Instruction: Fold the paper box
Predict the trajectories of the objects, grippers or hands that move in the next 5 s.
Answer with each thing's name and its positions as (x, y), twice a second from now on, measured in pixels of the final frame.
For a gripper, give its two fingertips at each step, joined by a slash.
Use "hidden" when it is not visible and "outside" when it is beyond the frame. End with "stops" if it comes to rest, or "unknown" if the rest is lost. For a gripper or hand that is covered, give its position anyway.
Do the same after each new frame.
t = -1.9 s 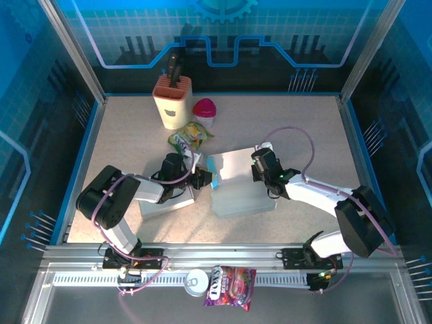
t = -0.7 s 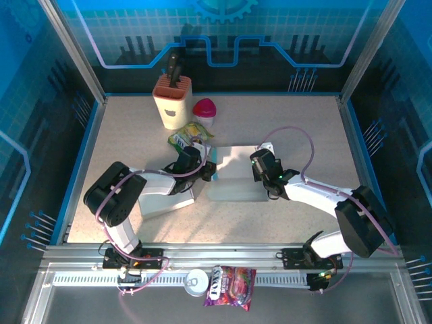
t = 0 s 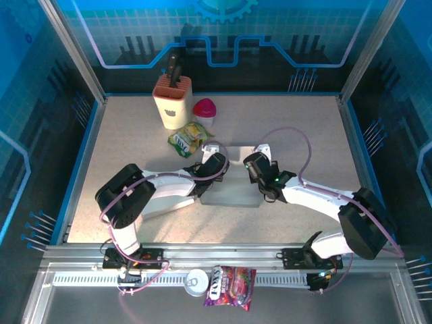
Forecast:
blue and white paper box: (232, 176) (229, 176) (229, 173) (226, 176) (226, 178) (227, 179) (227, 179) (228, 179) (232, 178) (255, 167) (264, 171)
robot's left gripper: (212, 165)/(212, 165) (209, 165)/(212, 165) (210, 165)/(211, 165) (207, 166)/(207, 166) (206, 164)/(216, 165) (204, 166)/(220, 168) (203, 164)/(220, 166) (197, 165)/(209, 166) (197, 160)/(211, 161) (194, 160)/(206, 160) (216, 186)/(226, 187)
robot's right gripper: (262, 165)/(262, 165) (259, 165)/(259, 165) (259, 165)/(259, 165) (256, 166)/(256, 166) (256, 167)/(256, 167) (257, 168)/(257, 168) (257, 170)/(257, 170) (257, 170)/(257, 170) (262, 173)/(262, 173) (283, 183)/(283, 183) (278, 198)/(278, 198)

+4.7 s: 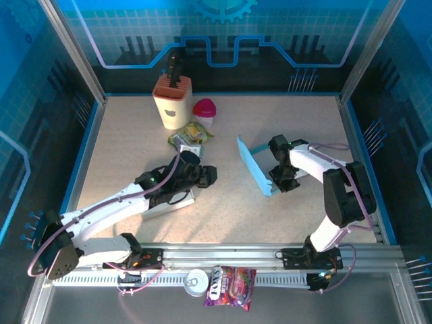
blue and white paper box: (264, 167) (264, 173) (264, 173) (264, 173) (264, 173) (262, 174) (257, 186) (254, 183) (251, 179) stops
robot's left gripper: (203, 171)/(214, 172) (224, 192)/(234, 193) (231, 193)/(241, 193) (224, 183)/(235, 184) (206, 182)/(216, 184) (201, 187)/(212, 189) (200, 190)/(211, 193) (197, 194)/(209, 197) (197, 193)/(210, 196) (207, 185)/(219, 188) (212, 175)/(221, 178)
robot's right gripper: (282, 189)/(282, 189) (274, 198)/(275, 200) (275, 188)/(280, 200) (252, 153)/(266, 157) (242, 159)/(251, 159) (248, 155)/(248, 155) (258, 157)/(258, 157) (255, 154)/(255, 154) (254, 148)/(255, 152) (261, 133)/(268, 145) (283, 132)/(293, 134)

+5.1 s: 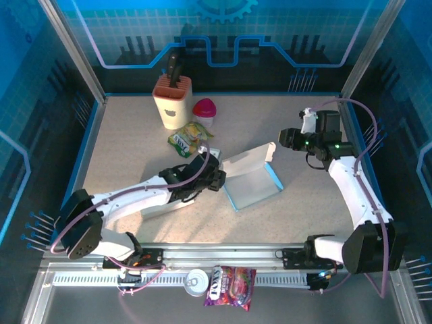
blue and white paper box: (251, 179) (251, 179) (247, 177) (234, 172) (235, 171) (236, 170) (236, 167) (237, 160) (238, 164) (241, 170) (243, 172)
robot's left gripper: (213, 173)/(222, 176) (219, 171)/(222, 172) (216, 168)/(216, 168) (205, 156)/(205, 156) (206, 155)/(206, 155) (207, 154)/(207, 154) (208, 152)/(208, 152) (214, 142)/(214, 142) (218, 149)/(218, 149) (218, 155)/(218, 156) (220, 160)/(220, 160)
robot's right gripper: (281, 136)/(291, 137) (280, 136)/(289, 137) (279, 143)/(289, 144) (267, 158)/(279, 156) (261, 155)/(271, 152) (262, 152)/(267, 151) (262, 150)/(262, 150) (265, 145)/(265, 145) (268, 154)/(268, 154) (268, 158)/(268, 158) (270, 162)/(271, 162)

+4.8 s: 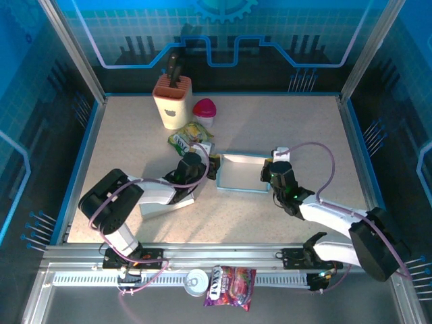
blue and white paper box: (243, 173) (243, 172) (243, 170) (246, 176) (246, 182) (246, 186) stops
robot's left gripper: (219, 158)/(219, 158) (219, 158)/(220, 158) (219, 159)/(219, 159) (222, 166)/(222, 166) (224, 168)/(224, 168) (224, 168)/(224, 168) (224, 174)/(224, 174) (217, 182)/(224, 185) (213, 185)/(222, 187) (197, 184)/(211, 185) (210, 174)/(225, 175)
robot's right gripper: (269, 160)/(270, 160) (269, 157)/(269, 157) (269, 159)/(269, 159) (261, 166)/(274, 167) (257, 173)/(275, 176) (264, 176)/(282, 183) (262, 177)/(275, 189) (261, 184)/(271, 194) (262, 187)/(270, 196) (264, 190)/(274, 197) (264, 189)/(277, 196)

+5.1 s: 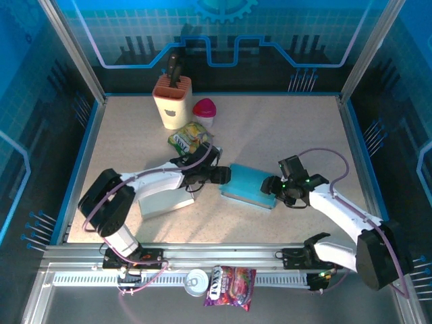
blue and white paper box: (249, 187) (253, 186) (252, 184) (248, 184) (245, 180) (242, 175) (244, 169) (246, 174) (246, 176) (245, 178) (240, 185)
robot's left gripper: (214, 174)/(227, 176) (218, 179)/(230, 181) (222, 182)/(229, 182) (222, 180)/(223, 181) (218, 177)/(218, 177) (216, 176)/(217, 176) (220, 178)/(228, 186) (224, 180)/(229, 194) (232, 178)/(234, 188) (231, 180)/(233, 187) (226, 187)/(228, 193)
robot's right gripper: (265, 189)/(278, 196) (267, 191)/(280, 197) (266, 190)/(277, 195) (265, 184)/(279, 192) (260, 181)/(271, 190) (256, 173)/(260, 179) (257, 166)/(259, 171) (260, 172)/(262, 177) (260, 171)/(262, 177) (269, 161)/(271, 175) (282, 169)/(289, 178)

